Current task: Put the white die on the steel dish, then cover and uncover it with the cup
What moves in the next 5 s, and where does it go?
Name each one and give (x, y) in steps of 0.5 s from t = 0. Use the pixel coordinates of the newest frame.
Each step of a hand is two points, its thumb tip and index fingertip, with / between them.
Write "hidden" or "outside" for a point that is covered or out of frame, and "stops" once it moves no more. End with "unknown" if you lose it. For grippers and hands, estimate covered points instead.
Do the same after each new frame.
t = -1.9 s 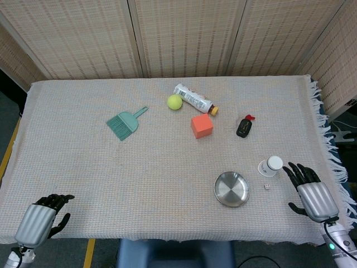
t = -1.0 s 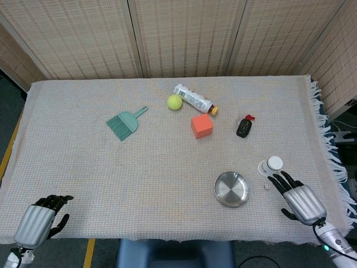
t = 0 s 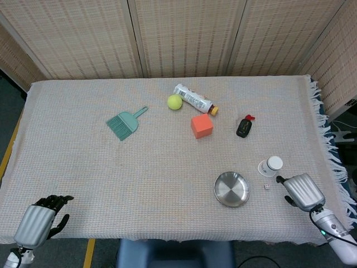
white die: (267, 186) (267, 186) (267, 186) (267, 186) (267, 186) (266, 188) (265, 189) (265, 189) (261, 188) (252, 189) (235, 188)
right robot hand: (285, 197)/(277, 181) (284, 197)/(277, 182) (281, 193)/(275, 181) (277, 193)/(272, 182) (274, 193)/(269, 184) (271, 193)/(267, 185) (269, 193)/(264, 185) (267, 192)/(262, 185) (263, 190)/(259, 186) (254, 192)/(249, 186) (239, 190)/(234, 181)

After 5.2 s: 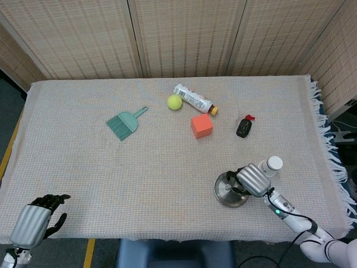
white die: (228, 187) (227, 194) (227, 194) (227, 194) (227, 194) (227, 194) hidden hidden hidden hidden hidden
white paper cup: (270, 166) (270, 166) (270, 166) (270, 166) (257, 170) (235, 176) (225, 188) (224, 186) (225, 186) (234, 185) (233, 186)
right robot hand: (233, 189)/(228, 179) (241, 181)/(229, 161) (260, 176)/(248, 153) (269, 173)/(261, 156) (258, 175)/(253, 163) (237, 180)/(234, 169) (226, 192)/(221, 181) (224, 189)/(218, 180) (224, 188)/(218, 179) (234, 188)/(228, 179) (232, 189)/(227, 181)

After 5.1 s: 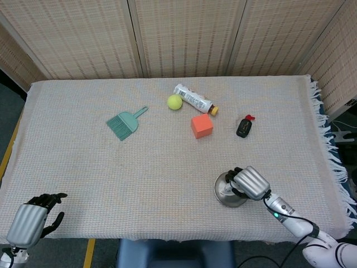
white paper cup: (233, 186) (228, 189) (231, 187) (235, 185) (241, 179) (242, 177) (241, 179) (238, 183) (255, 172) (267, 173) (267, 172)
right robot hand: (232, 189)/(226, 181) (227, 193)/(221, 185) (230, 191)/(225, 183) (233, 190)/(228, 182) (239, 184)/(233, 175) (241, 183)/(234, 173) (239, 184)/(233, 176) (237, 188)/(232, 180) (253, 177)/(250, 168) (267, 180)/(261, 165) (272, 184)/(264, 156)

